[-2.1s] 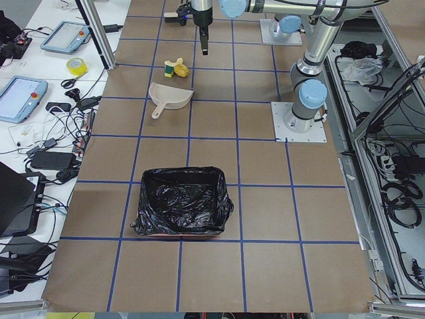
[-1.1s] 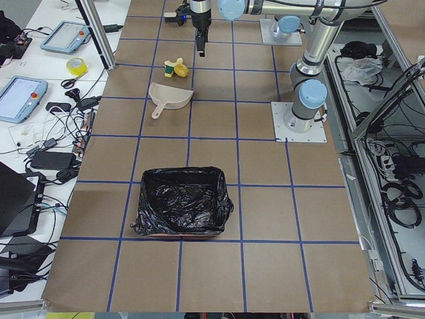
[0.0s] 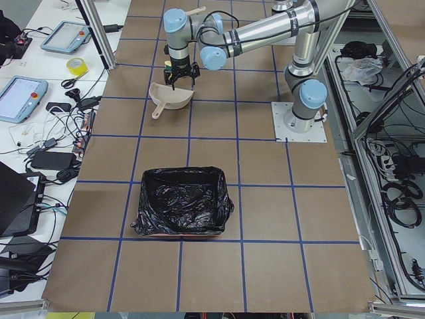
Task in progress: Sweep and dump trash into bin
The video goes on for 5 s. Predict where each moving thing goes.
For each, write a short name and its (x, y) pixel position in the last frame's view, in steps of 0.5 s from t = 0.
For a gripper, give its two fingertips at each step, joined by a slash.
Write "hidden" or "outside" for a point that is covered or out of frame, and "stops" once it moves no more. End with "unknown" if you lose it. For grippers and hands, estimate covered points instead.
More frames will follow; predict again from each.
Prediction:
hand brush with black bristles: (182, 16) (182, 16) (182, 16) (182, 16) (182, 16) (182, 17) (182, 19) (181, 21) (183, 27) (185, 35) (187, 41)
robot's left gripper: (173, 91)/(191, 86) (163, 97)/(182, 97) (153, 100)/(171, 102) (154, 106)/(172, 107) (156, 110)/(173, 111) (155, 110)/(173, 110) (156, 109)/(173, 110) (157, 110)/(172, 112) (153, 108)/(167, 109) (150, 108)/(164, 110) (150, 110)/(165, 112)
robot's right gripper: outside (196, 9)/(192, 2) (197, 15)/(194, 8) (197, 16)/(195, 10) (198, 16)/(196, 11) (197, 15)/(197, 13) (197, 15)/(196, 13) (196, 21)/(196, 19) (197, 28)/(197, 26) (199, 36)/(200, 34) (203, 44)/(203, 41)

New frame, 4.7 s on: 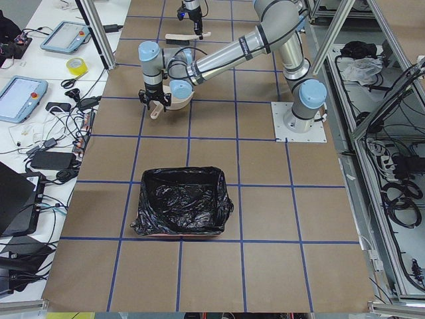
hand brush with black bristles: (186, 39) (188, 44) (191, 49) (189, 51) (187, 57) (187, 67) (188, 77) (189, 81) (189, 81) (190, 79) (187, 64)
robot's right gripper: (201, 40)/(202, 38) (204, 46)/(205, 44) (206, 50)/(206, 47) (204, 52)/(204, 49) (203, 58)/(203, 55) (201, 67)/(201, 65) (202, 80)/(203, 77) (202, 89)/(203, 86) (202, 89)/(203, 86) (205, 85)/(206, 82) (206, 71)/(207, 68)

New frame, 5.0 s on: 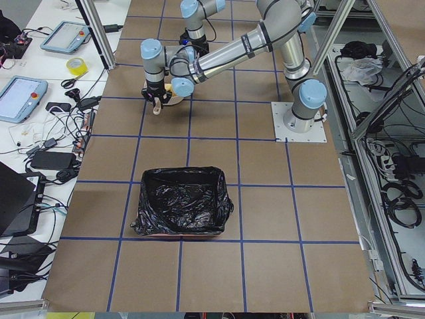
beige dustpan: (165, 94) (163, 100) (161, 106) (164, 126) (171, 157) (176, 182) (179, 193) (182, 198) (185, 201) (186, 199) (188, 198)
hand brush with black bristles: (187, 64) (185, 41) (182, 19) (180, 8) (179, 10) (179, 13) (180, 14) stops
yellow-green sponge: hidden hidden hidden hidden (155, 155) (161, 180) (164, 191) (167, 196) (169, 200) (169, 195) (171, 194)
toy croissant: hidden hidden hidden hidden (160, 144) (166, 169) hidden hidden hidden hidden hidden
yellow toy potato: (171, 88) (171, 93) (172, 97) (178, 117) (185, 140) hidden hidden hidden (198, 183) hidden hidden
robot's left gripper: (155, 107)/(162, 108) (154, 105)/(161, 106) (155, 114)/(162, 113) (165, 148)/(173, 146) (176, 182)/(185, 180) (184, 207)/(193, 204) (194, 231)/(204, 228) (188, 230)/(199, 227) (181, 221)/(192, 218) (183, 216)/(194, 213) (187, 203)/(198, 200)
robot's right gripper: (206, 70)/(207, 67) (201, 41)/(202, 38) (197, 17)/(198, 14) (195, 10)/(196, 8) (193, 13)/(193, 11) (193, 15)/(193, 13) (194, 15)/(194, 13) (195, 16)/(195, 14) (194, 17)/(195, 11) (191, 5)/outside outside

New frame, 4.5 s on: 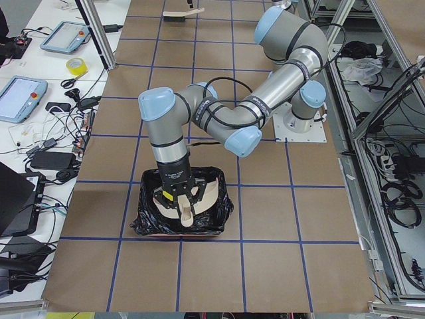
beige dustpan: (186, 199) (188, 198) (190, 197) (192, 195) (195, 195) (197, 194) (196, 194) (195, 193) (192, 194) stops
yellow-green sponge: (169, 195) (171, 194) (173, 193) (176, 191) (180, 190) (183, 189) (184, 188) (183, 187) (181, 188) (179, 186) (177, 184)
robot's left gripper: (183, 217)/(194, 214) (187, 204)/(198, 201) (193, 198)/(204, 195) (193, 201)/(204, 198) (195, 201)/(206, 198) (197, 197)/(208, 194) (197, 189)/(208, 186) (196, 190)/(207, 187) (193, 190)/(204, 187) (192, 190)/(203, 188) (184, 191)/(196, 188)
robot's right gripper: (191, 6)/outside outside outside outside outside outside outside stops

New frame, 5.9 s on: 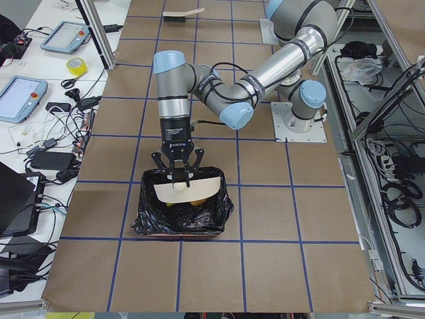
beige dustpan: (187, 190) (176, 168) (165, 145) (159, 114) (161, 78) (172, 71) (174, 82) (172, 87) (170, 92) (168, 95) (168, 97)
robot's left gripper: (175, 188)/(187, 187) (161, 174)/(172, 175) (143, 136)/(153, 137) (150, 111)/(159, 112) (156, 83)/(165, 84) (160, 82)/(167, 83) (158, 92)/(165, 93) (155, 100)/(161, 101) (155, 104)/(161, 105) (154, 106)/(161, 107) (150, 103)/(162, 103)

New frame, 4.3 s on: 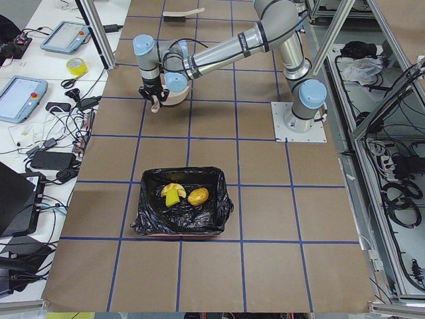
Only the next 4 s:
robot's left gripper: (154, 106)/(161, 106) (151, 105)/(163, 106) (152, 96)/(164, 95) (164, 86)/(175, 80) (178, 72)/(186, 63) (187, 57)/(192, 47) (193, 47)/(196, 36) (194, 44)/(198, 33) (194, 44)/(197, 32)

